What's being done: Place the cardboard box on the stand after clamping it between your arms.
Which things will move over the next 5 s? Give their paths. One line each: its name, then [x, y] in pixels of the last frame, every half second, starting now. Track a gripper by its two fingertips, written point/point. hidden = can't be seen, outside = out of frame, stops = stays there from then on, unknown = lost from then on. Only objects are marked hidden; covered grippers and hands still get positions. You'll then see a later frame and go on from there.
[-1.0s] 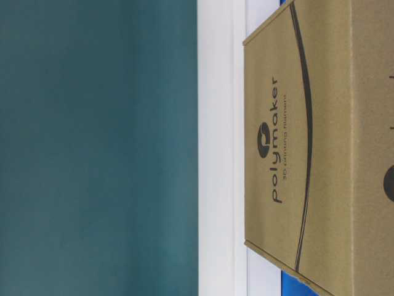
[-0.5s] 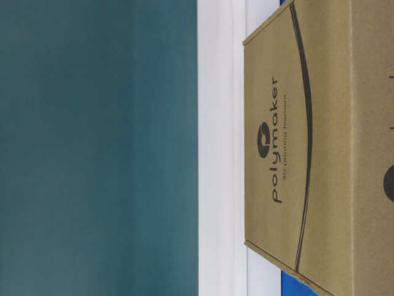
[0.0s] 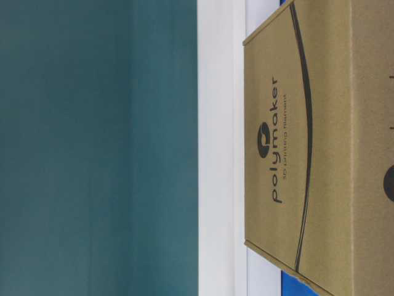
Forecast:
brown cardboard box: [334, 147] [334, 147] [334, 147] [334, 147] [323, 147] [268, 143] [215, 140] [164, 138] [161, 133] [165, 128] [164, 125]
left gripper: outside outside outside [317, 277]/[318, 281] [306, 267]/[308, 271] [251, 265]/[252, 270] [196, 263]/[198, 268] [141, 261]/[143, 265] [143, 254]/[145, 259] [174, 244]/[176, 248] [166, 234]/[168, 239]
right gripper: outside outside outside outside [299, 23]/[301, 19] [242, 18]/[244, 14] [192, 15]/[194, 11] [151, 15]/[153, 11] [172, 27]/[174, 22] [157, 28]/[159, 23] [163, 28]/[164, 23]

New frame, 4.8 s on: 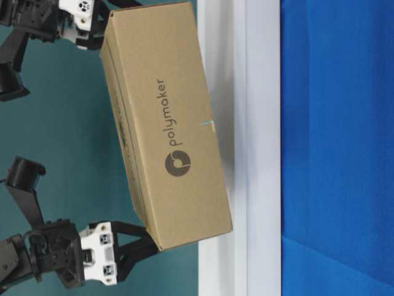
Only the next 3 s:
brown cardboard box: [165, 126] [163, 123] [161, 136] [167, 142] [181, 142] [188, 142] [194, 143]
left gripper: [172, 240]/[174, 245] [160, 228]/[161, 232] [148, 227]/[149, 231] [154, 228]/[156, 232] [164, 226]/[166, 229] [167, 232]/[169, 236] [170, 239]/[172, 243]
right gripper: [161, 27]/[162, 22] [166, 29]/[167, 25] [173, 48]/[175, 44] [181, 55]/[183, 52] [200, 60]/[202, 57] [200, 57]/[202, 53] [200, 53]/[202, 50]

